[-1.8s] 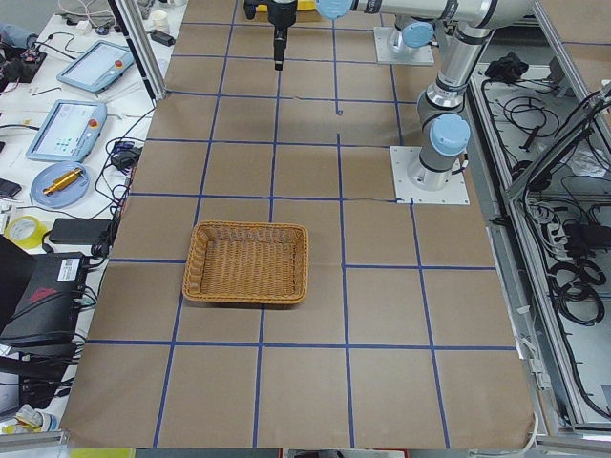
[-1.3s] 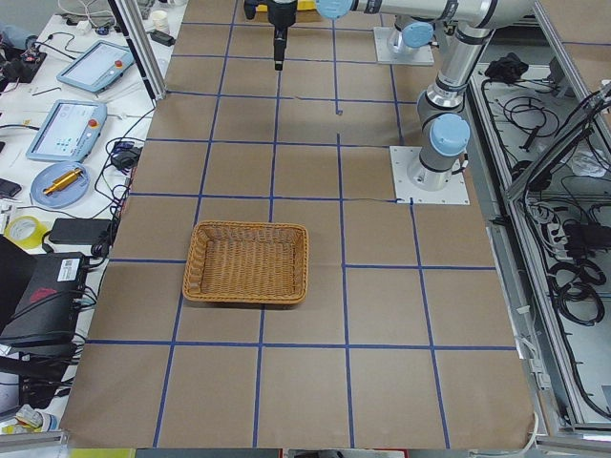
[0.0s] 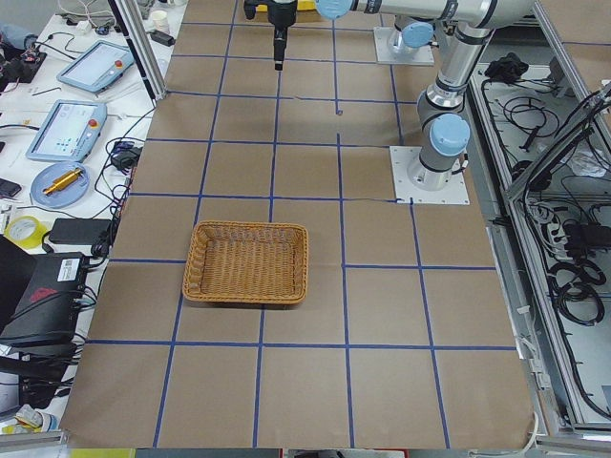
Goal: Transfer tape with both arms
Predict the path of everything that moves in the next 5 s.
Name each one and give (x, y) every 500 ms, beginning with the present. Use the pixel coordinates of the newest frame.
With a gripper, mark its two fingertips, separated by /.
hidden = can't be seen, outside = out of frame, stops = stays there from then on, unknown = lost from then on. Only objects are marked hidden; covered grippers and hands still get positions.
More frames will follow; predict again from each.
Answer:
robot's right gripper: outside outside outside outside outside outside outside outside outside outside (269, 15)/(271, 12)

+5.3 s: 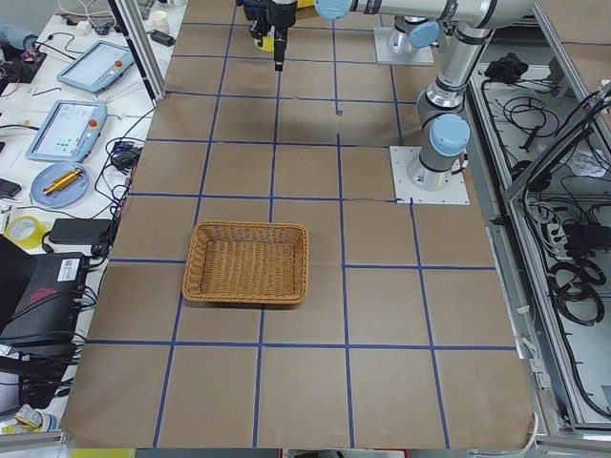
yellow tape roll: (268, 39) (269, 65) (270, 90) stops
robot's left gripper: (279, 71)/(281, 53) (279, 71)/(281, 53) (279, 71)/(281, 52) (279, 71)/(281, 53) (278, 71)/(280, 53) (278, 71)/(279, 53) (274, 72)/(274, 54) (257, 88)/(259, 71) (253, 103)/(255, 86) (260, 110)/(263, 93) (261, 109)/(264, 93)
robot's right gripper: (261, 46)/(264, 43) (257, 82)/(261, 80) (259, 98)/(263, 96) (254, 89)/(266, 81) (253, 29)/(262, 18) outside outside outside stops

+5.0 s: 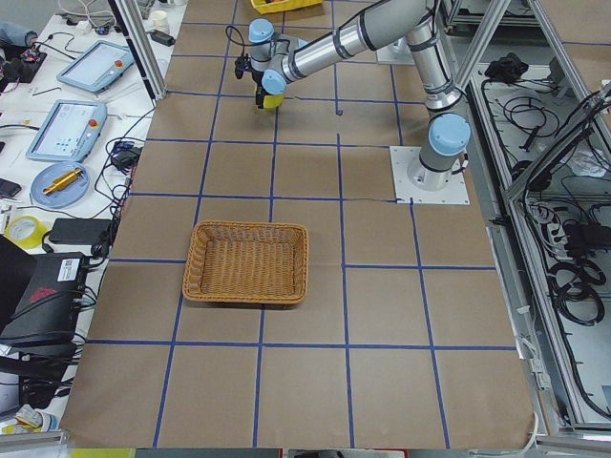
yellow tape roll: (269, 94) (268, 93) (259, 99) (249, 136) (243, 198) (240, 241) (241, 257) stops
robot's left gripper: (261, 109)/(264, 93) (266, 109)/(268, 100) (261, 106)/(262, 102) (239, 137)/(240, 132) (232, 208)/(234, 202) (230, 268)/(233, 262) (229, 272)/(235, 259) (219, 205)/(227, 180) (245, 107)/(248, 87) (281, 66)/(280, 47) (279, 68)/(279, 50)

